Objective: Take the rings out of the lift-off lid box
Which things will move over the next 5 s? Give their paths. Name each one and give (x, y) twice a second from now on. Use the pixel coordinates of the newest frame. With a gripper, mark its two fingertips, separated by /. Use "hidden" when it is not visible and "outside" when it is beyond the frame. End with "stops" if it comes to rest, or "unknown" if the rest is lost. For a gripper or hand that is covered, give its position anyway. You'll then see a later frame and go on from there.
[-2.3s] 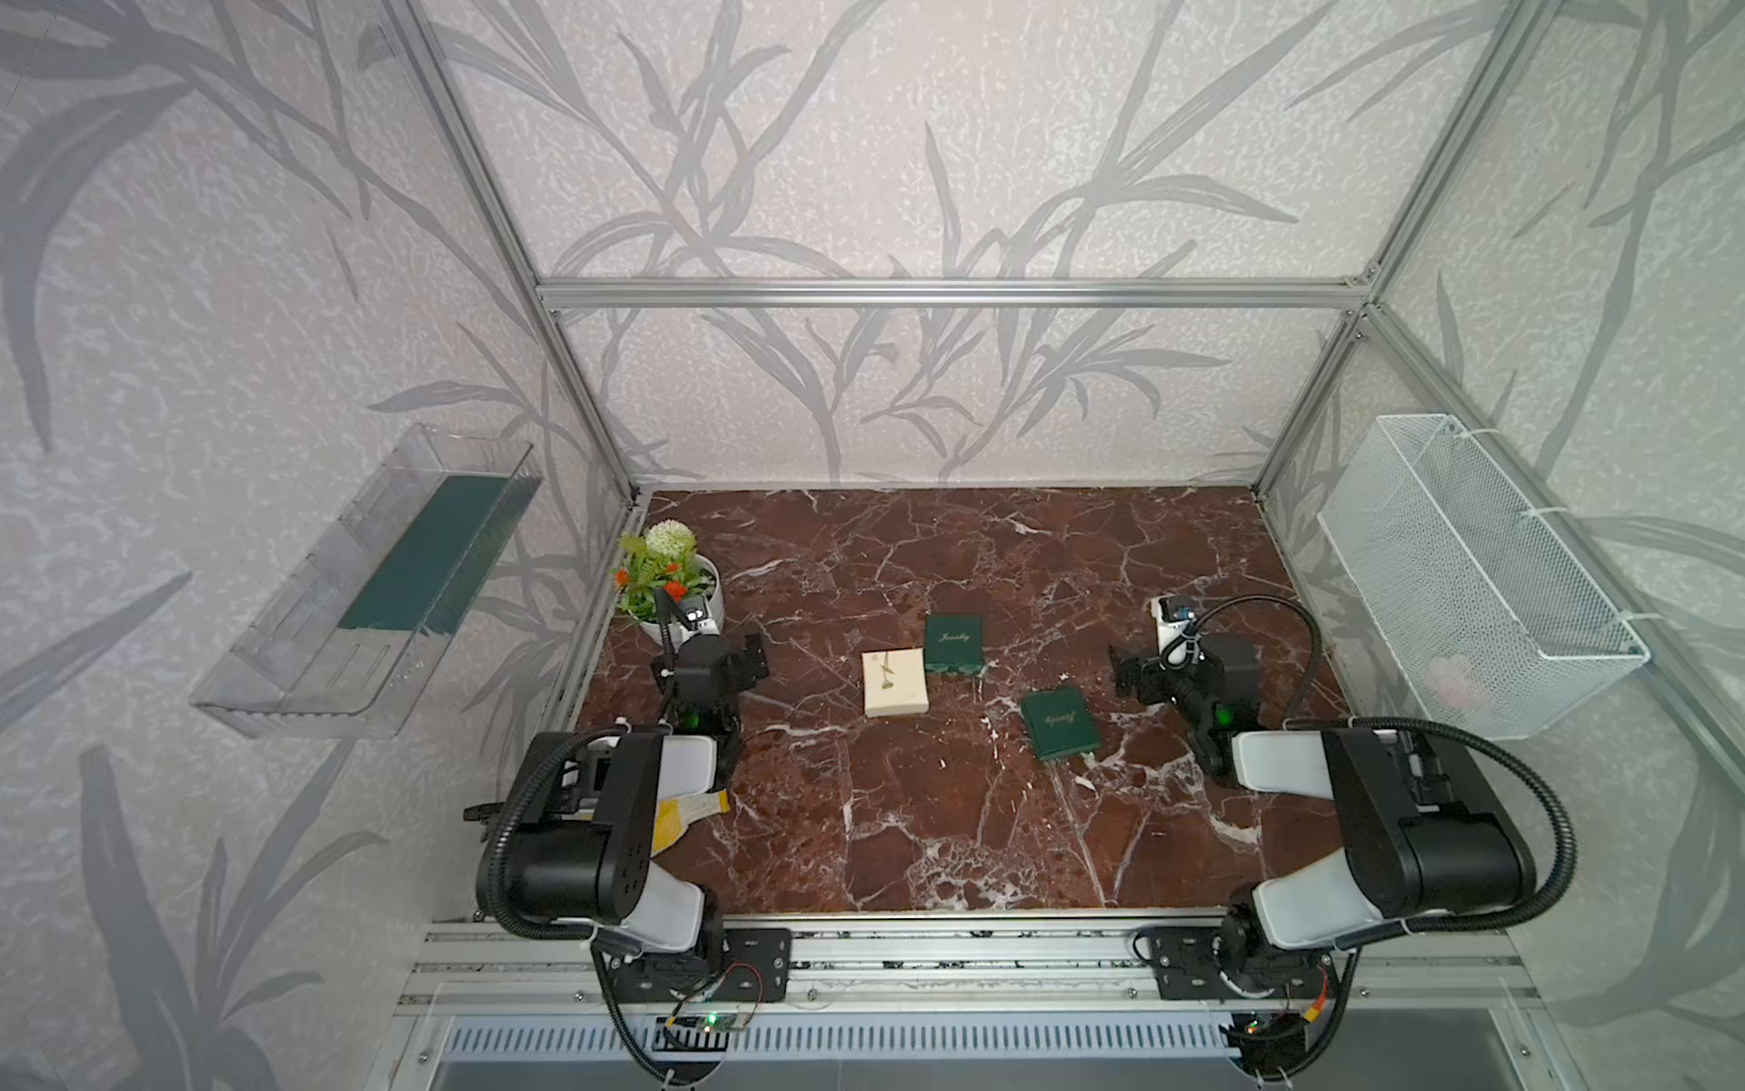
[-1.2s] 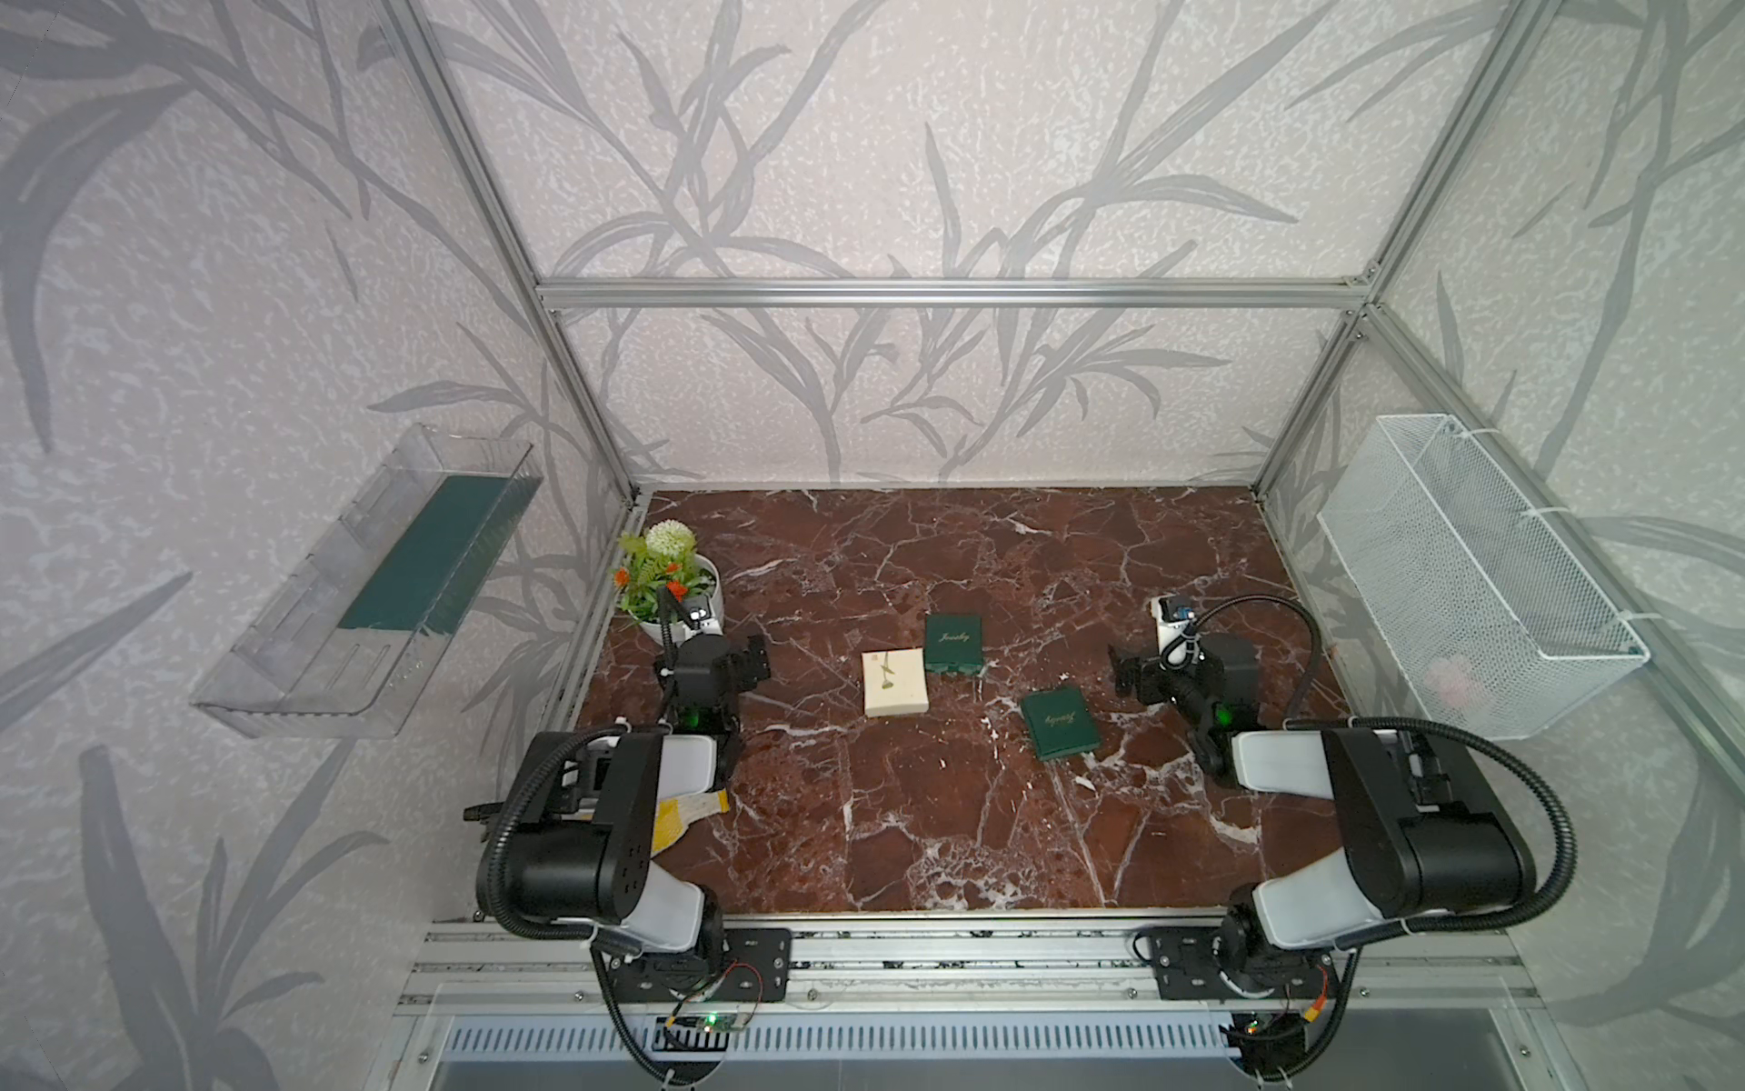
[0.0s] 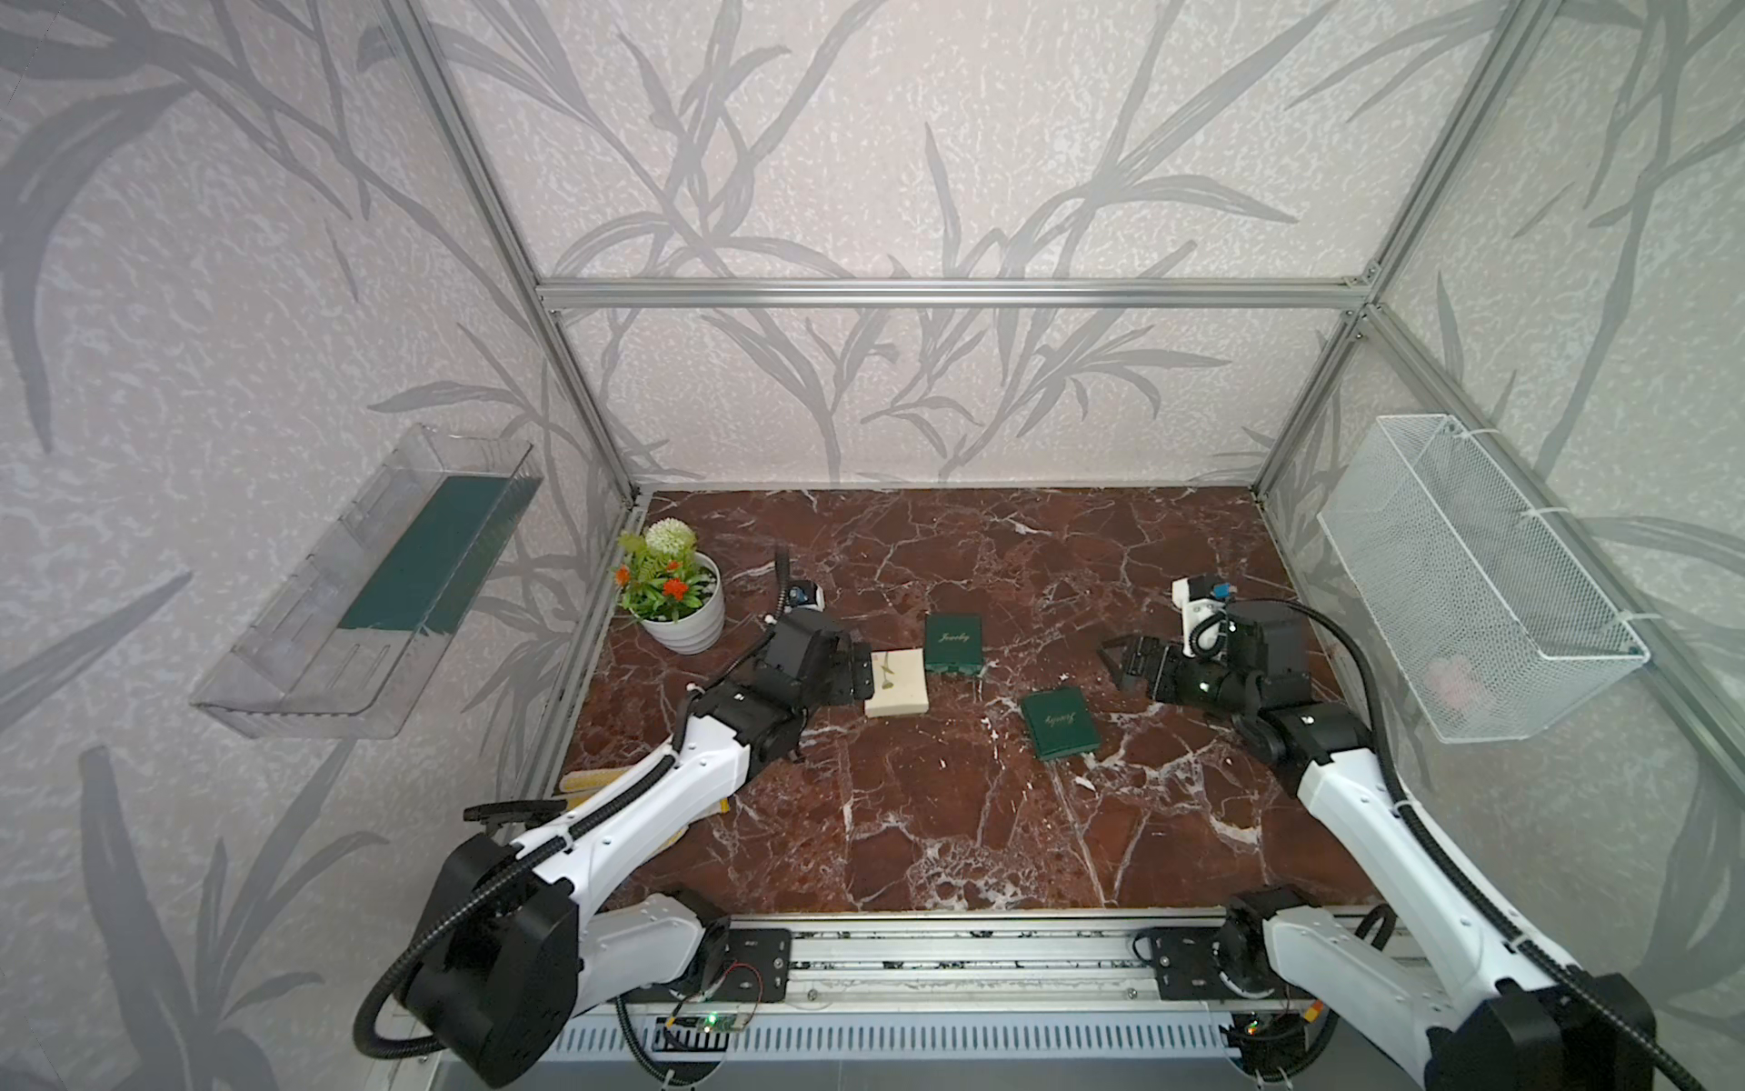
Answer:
cream box lid: (894, 679) (894, 679) (894, 679) (894, 679) (898, 679) (905, 679) (908, 679) (914, 675) (936, 672) (941, 686) (944, 693)
cream box base with black insert: (894, 685) (894, 685) (894, 685) (894, 685) (898, 685) (905, 685) (908, 685) (914, 681) (936, 677) (941, 692) (944, 699)
robot's left gripper: (798, 657)/(864, 653) (844, 674)/(903, 669) (870, 671)/(924, 672) (871, 667)/(926, 670) (872, 667)/(925, 671) (867, 674)/(929, 680) (872, 676)/(926, 681) (885, 674)/(939, 677) (917, 666)/(969, 669) (923, 685)/(972, 685) (925, 694)/(973, 694)
robot's right gripper: (1099, 647)/(1150, 657) (1087, 679)/(1130, 693) (1085, 691)/(1132, 703) (1084, 695)/(1132, 705) (1083, 700)/(1133, 710) (1080, 705)/(1131, 714) (1076, 709)/(1127, 717) (1031, 723)/(1072, 728) (998, 724)/(1031, 732) (993, 713)/(1017, 721) (986, 720)/(1009, 728)

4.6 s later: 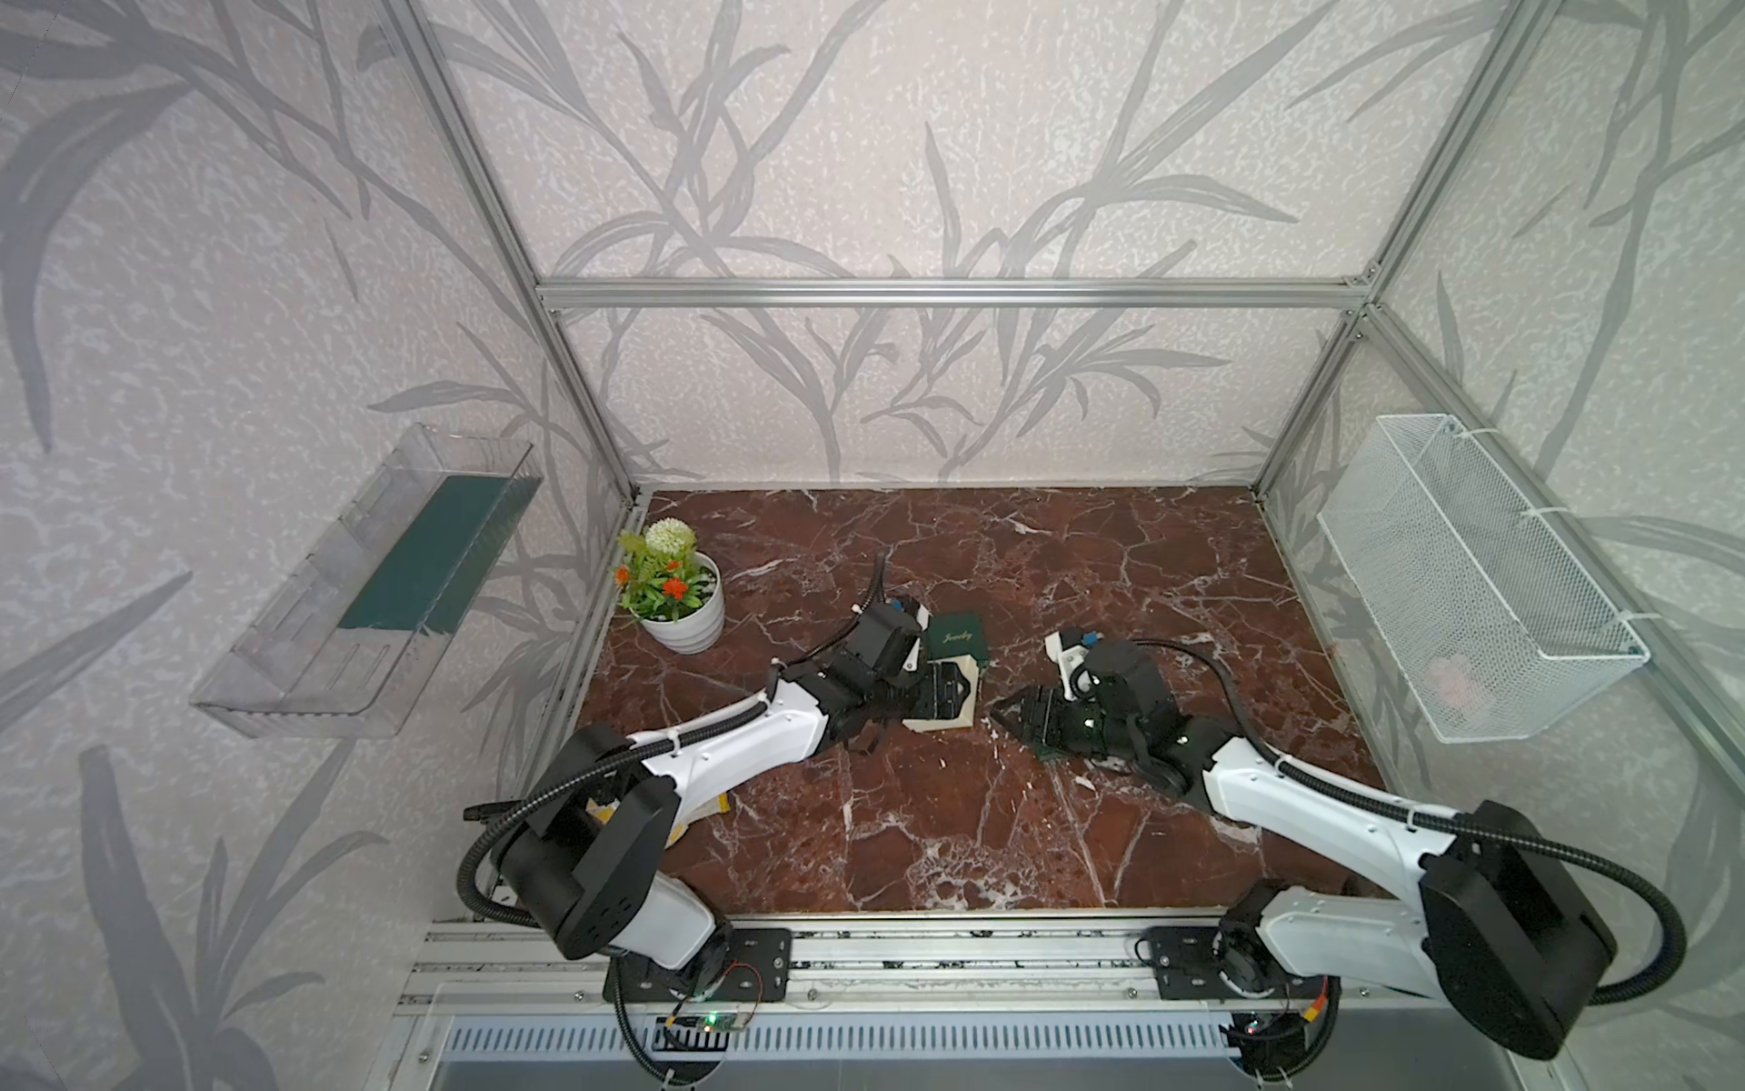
cream box lid: (941, 690) (945, 694) (949, 698) (943, 706) (941, 709) (946, 704) (916, 701) (845, 696) stops
robot's left gripper: (921, 689)/(970, 689) (927, 695)/(975, 695) (933, 697)/(980, 697) (930, 707)/(975, 706) (925, 711)/(970, 709) (932, 705)/(977, 702) (892, 698)/(940, 694) (820, 694)/(869, 683) stops
robot's right gripper: (991, 712)/(1015, 720) (985, 721)/(1008, 729) (983, 723)/(1006, 731) (977, 729)/(1000, 736) (974, 736)/(998, 744) (987, 746)/(1013, 754) (994, 723)/(1026, 730) (973, 728)/(1000, 728) (936, 709)/(955, 707) stops

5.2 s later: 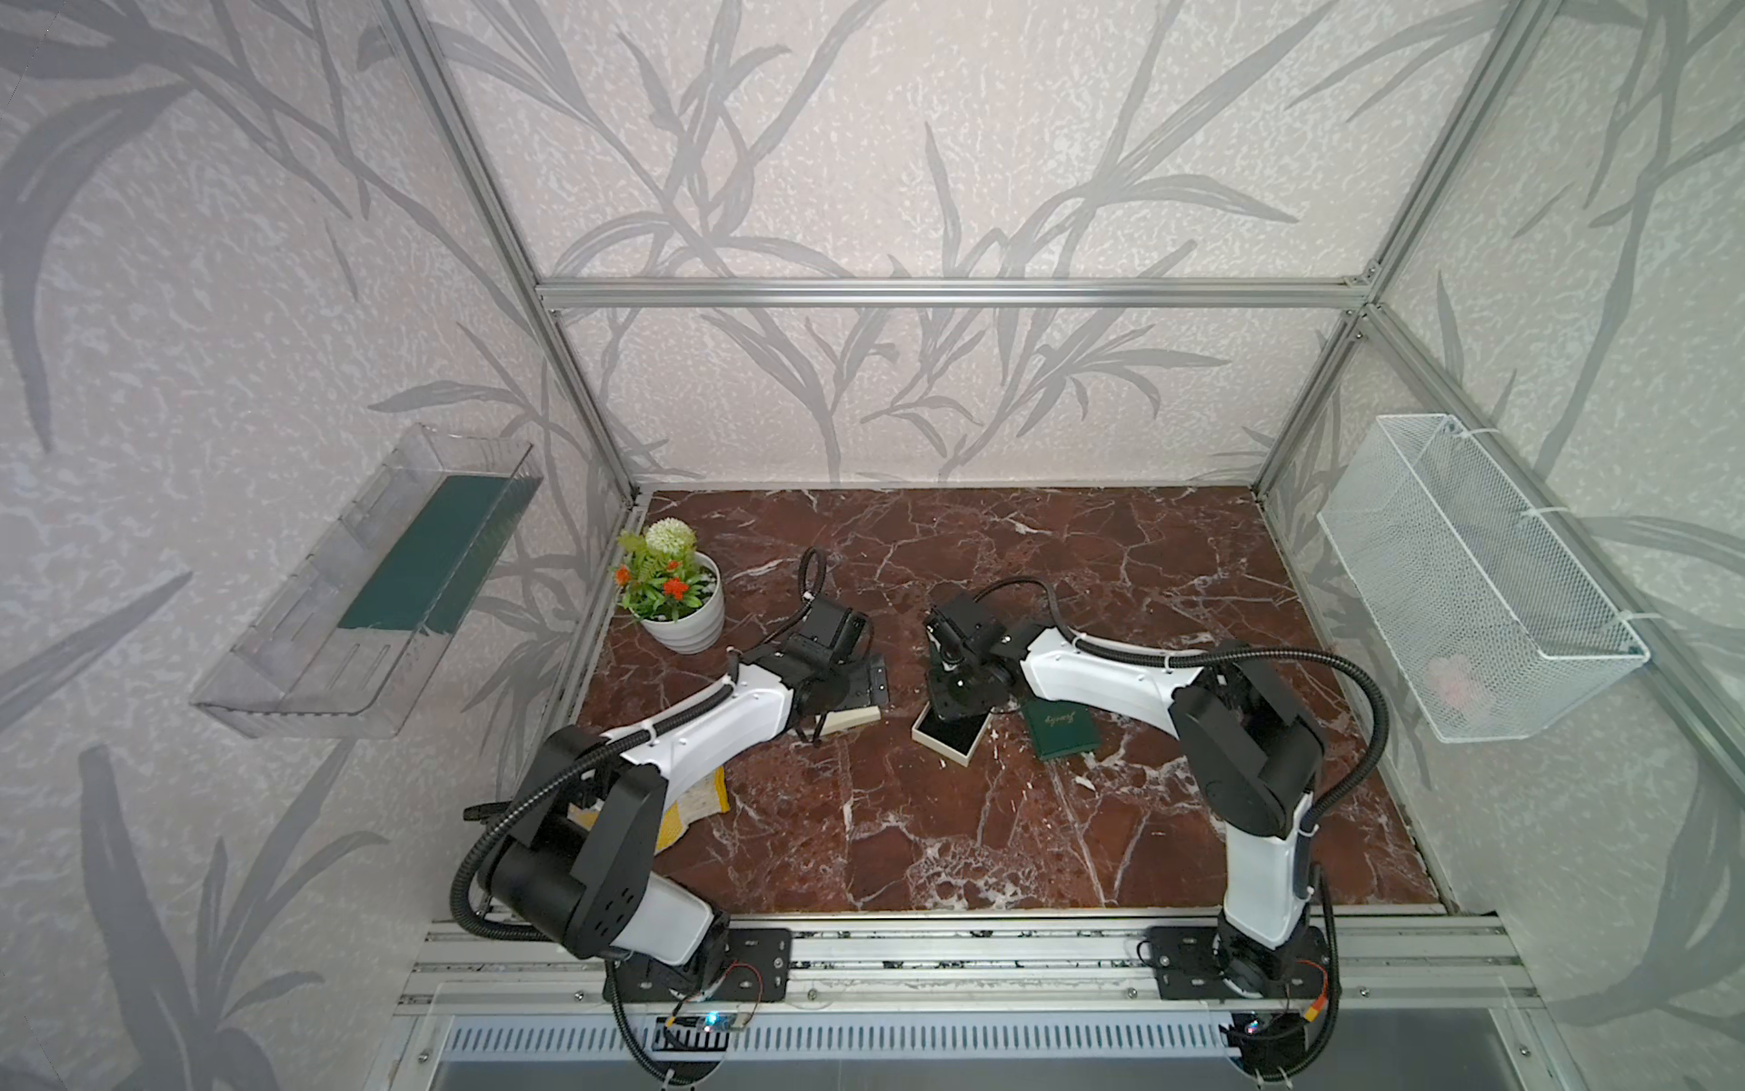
robot's left gripper: (816, 690)/(879, 679) (820, 690)/(883, 679) (821, 691)/(883, 679) (821, 691)/(883, 679) (821, 690)/(883, 678) (823, 691)/(885, 678) (823, 691)/(885, 678) (823, 691)/(884, 678) (824, 691)/(885, 678) (826, 691)/(888, 677) (852, 674)/(911, 664)
robot's right gripper: (934, 704)/(946, 701) (932, 700)/(943, 698) (934, 699)/(941, 698) (934, 698)/(940, 696) (936, 700)/(943, 698) (937, 700)/(944, 698) (940, 698)/(942, 697) (943, 696)/(943, 696) (947, 689)/(947, 689) (961, 678)/(961, 678) (1062, 660)/(1062, 660)

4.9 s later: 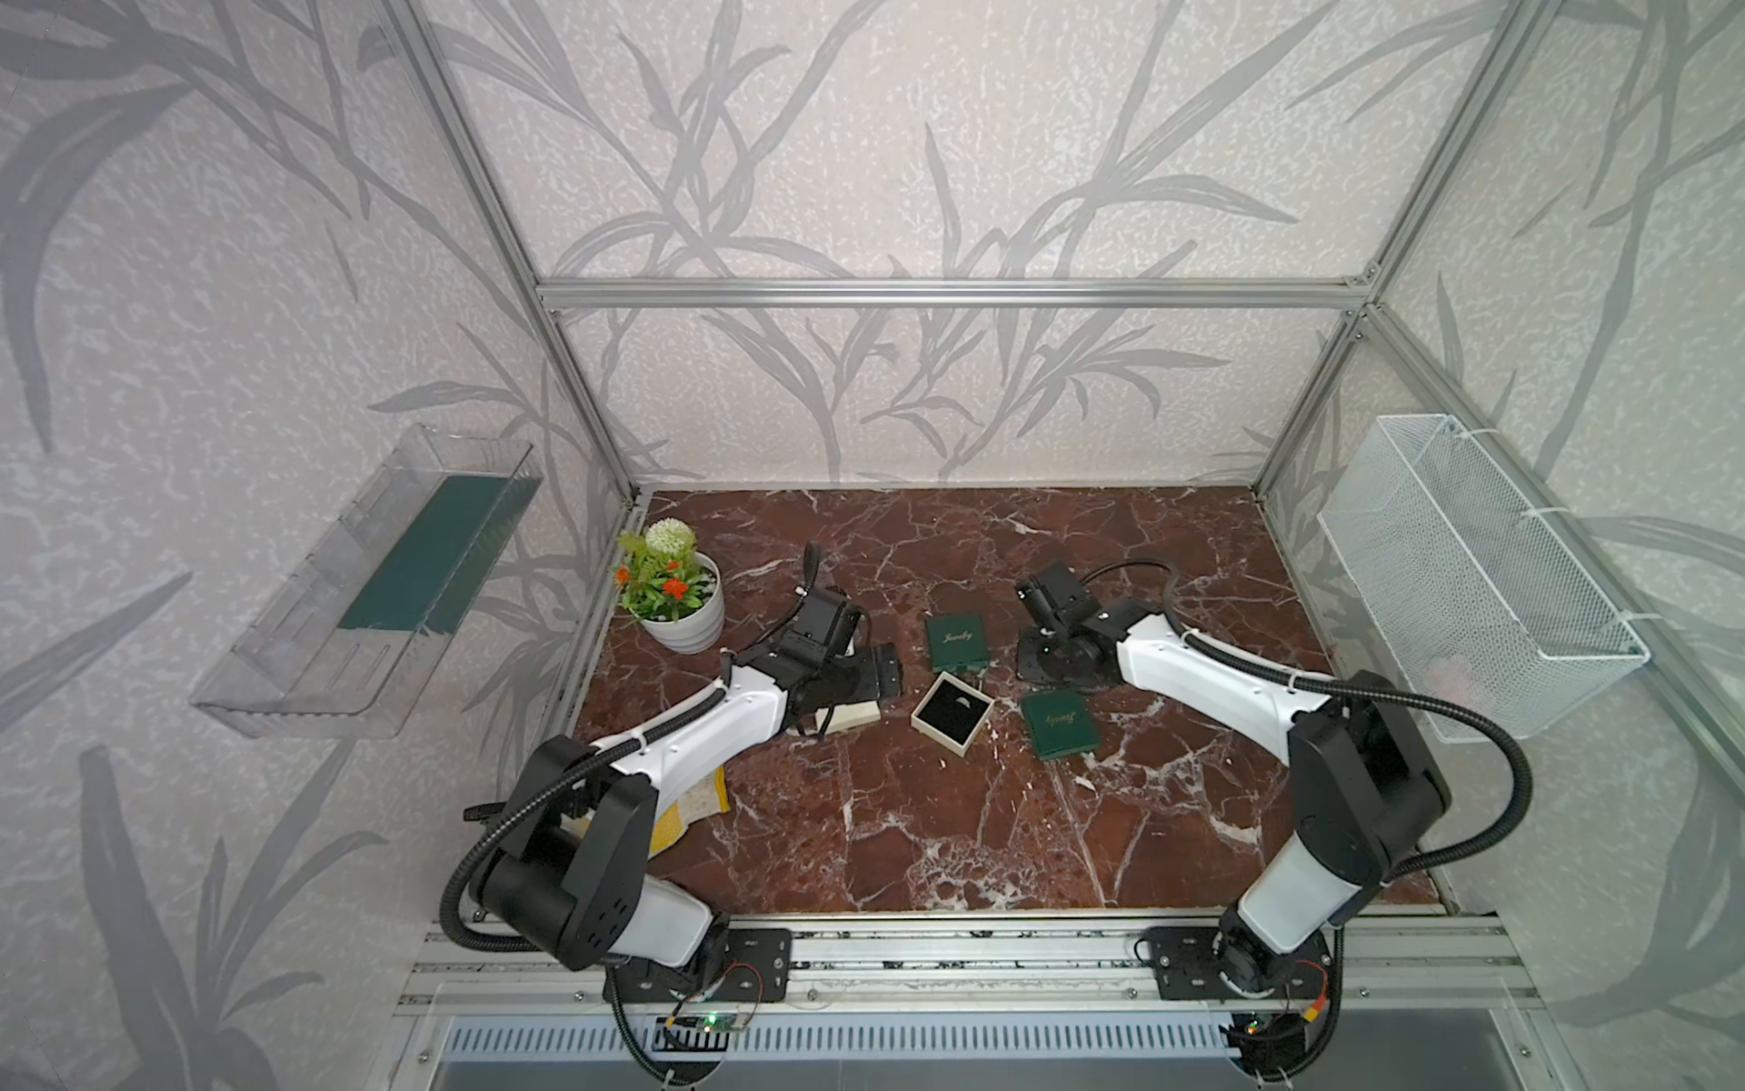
robot's left gripper: (843, 682)/(903, 671) (878, 664)/(932, 658) (877, 660)/(932, 656) (873, 661)/(928, 656) (871, 663)/(927, 660) (872, 686)/(926, 683) (867, 697)/(921, 694) (865, 697)/(919, 694) (861, 698)/(916, 696) (861, 700)/(914, 696) (880, 706)/(930, 701)
robot's right gripper: (1038, 663)/(1038, 663) (1136, 680)/(1136, 680) (1165, 717)/(1165, 717) (1162, 730)/(1170, 733) (1115, 710)/(1152, 723) (1001, 690)/(1025, 687) (963, 704)/(978, 700) (951, 704)/(967, 699) (953, 705)/(963, 701) (965, 703)/(969, 702) (971, 711)/(975, 711)

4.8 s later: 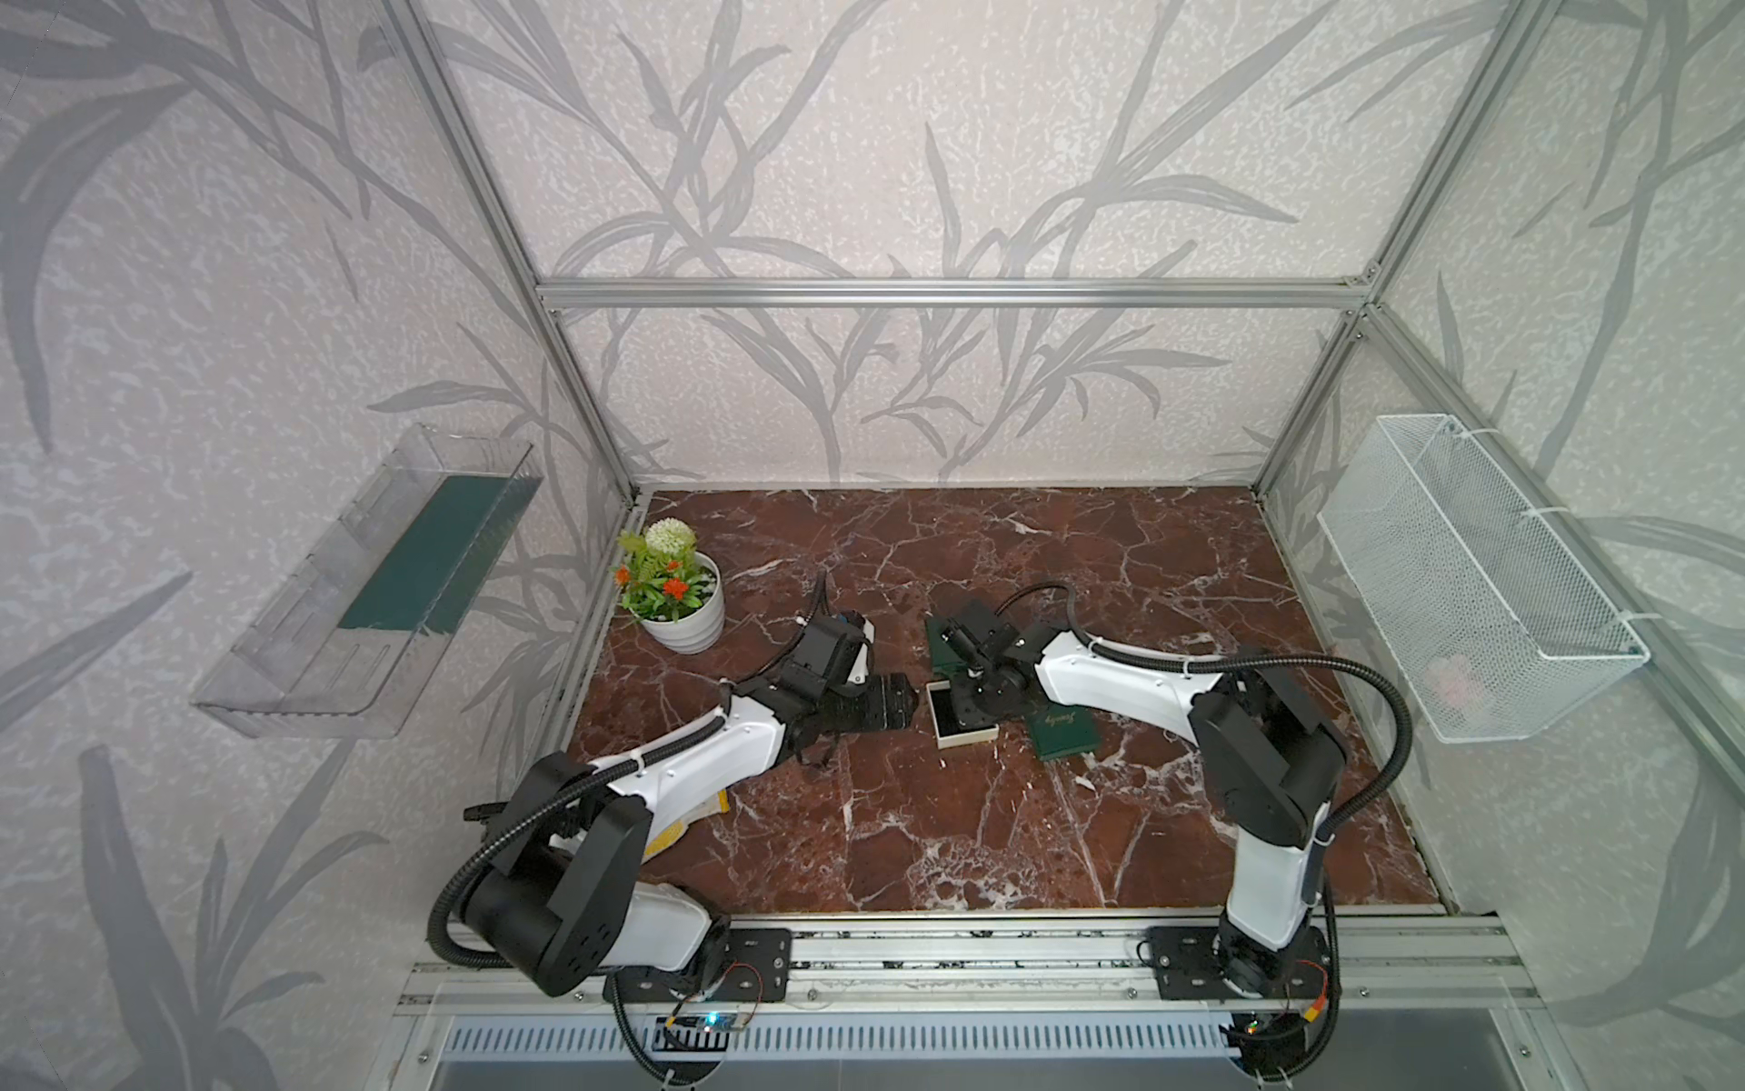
robot's left gripper: (870, 706)/(920, 701) (896, 706)/(939, 704) (903, 709)/(946, 707) (906, 720)/(947, 719) (906, 720)/(946, 719) (907, 718)/(948, 718) (921, 716)/(964, 717) (929, 708)/(968, 709) (941, 700)/(973, 701) (931, 707)/(964, 708) (914, 692)/(951, 695)
robot's right gripper: (970, 709)/(974, 709) (971, 712)/(974, 711) (972, 714)/(975, 714) (968, 707)/(971, 707) (977, 695)/(980, 696) (979, 697)/(982, 698) (974, 704)/(977, 705) (973, 702)/(975, 702) (980, 693)/(983, 694) (1032, 674)/(1035, 675) (1114, 665)/(1118, 667)

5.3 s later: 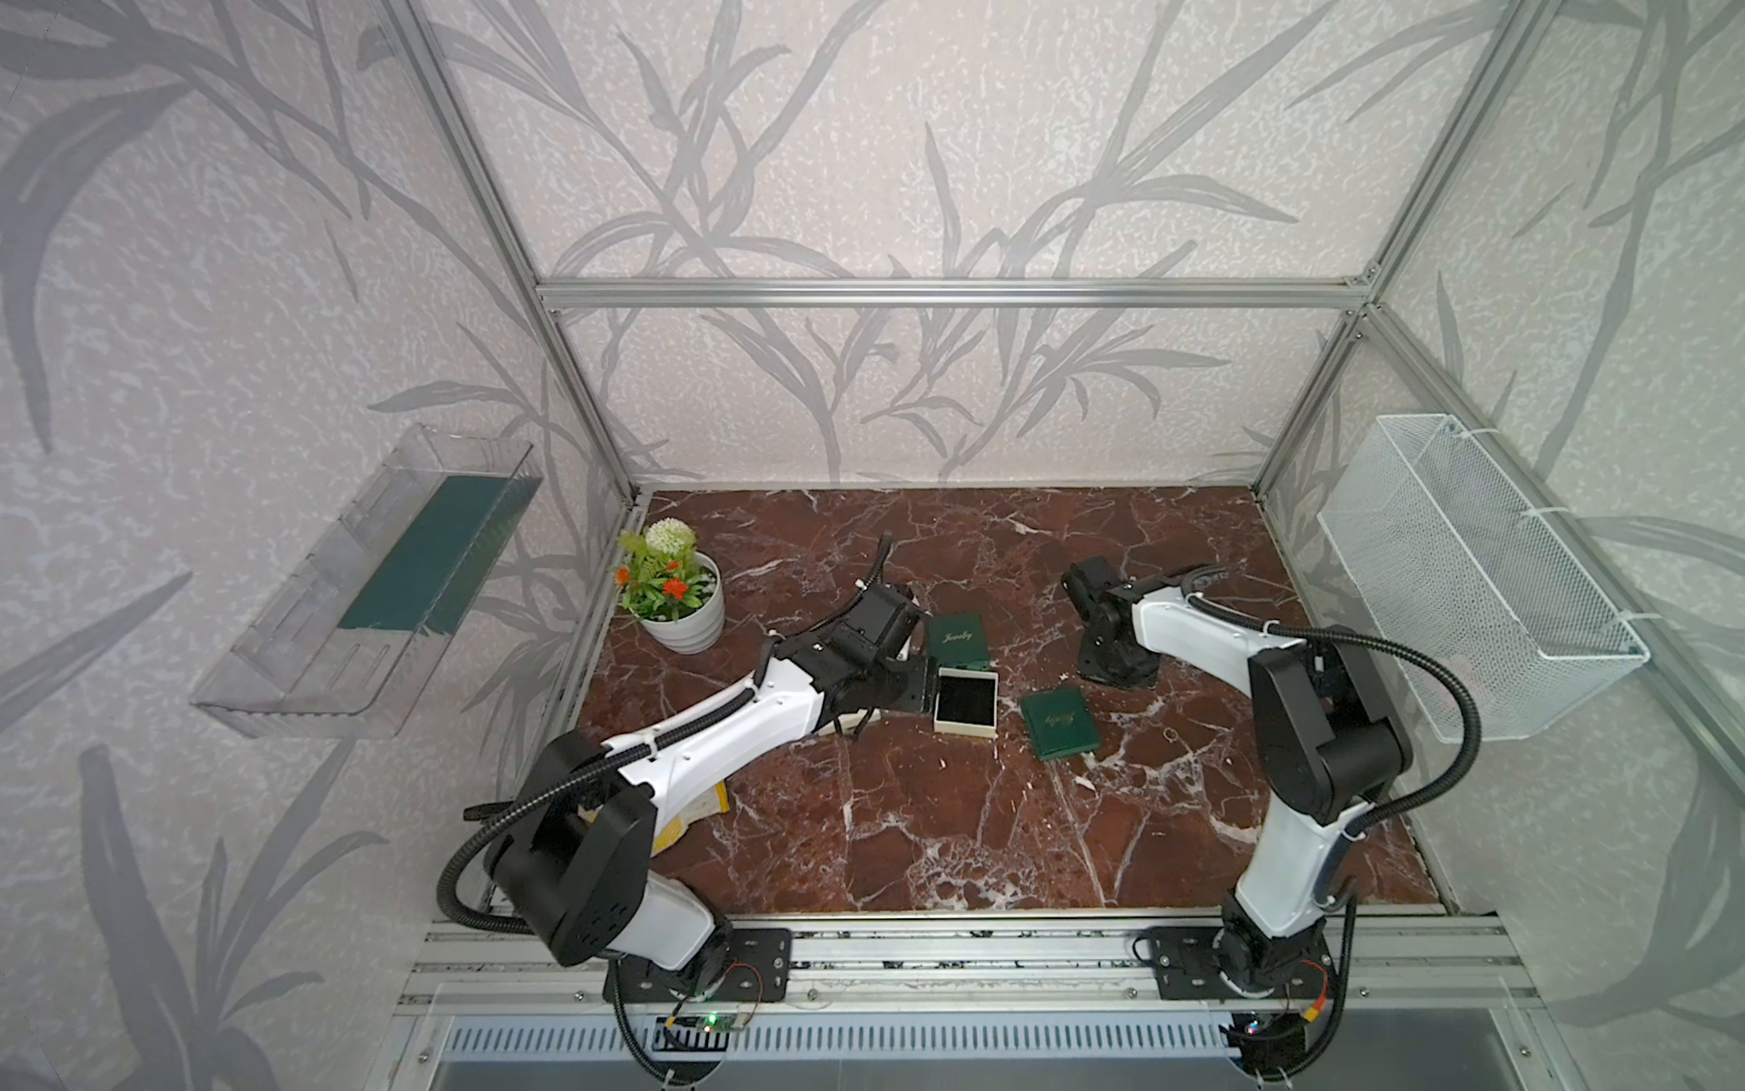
robot's left gripper: (898, 682)/(940, 686) (866, 684)/(925, 688) (822, 694)/(888, 690) (810, 701)/(874, 693) (818, 684)/(880, 675) (822, 687)/(883, 669) (823, 694)/(879, 676) (833, 685)/(883, 677) (838, 684)/(888, 680) (835, 711)/(885, 708) (827, 711)/(878, 708)
robot's right gripper: (1115, 676)/(1118, 677) (1081, 672)/(1120, 682) (1041, 647)/(1093, 656) (1018, 668)/(1068, 670) (1023, 677)/(1073, 679) (1021, 679)/(1071, 678) (1015, 678)/(1064, 676) (1009, 683)/(1056, 681) (1000, 709)/(1047, 706) (979, 718)/(1024, 716) (945, 723)/(989, 719)

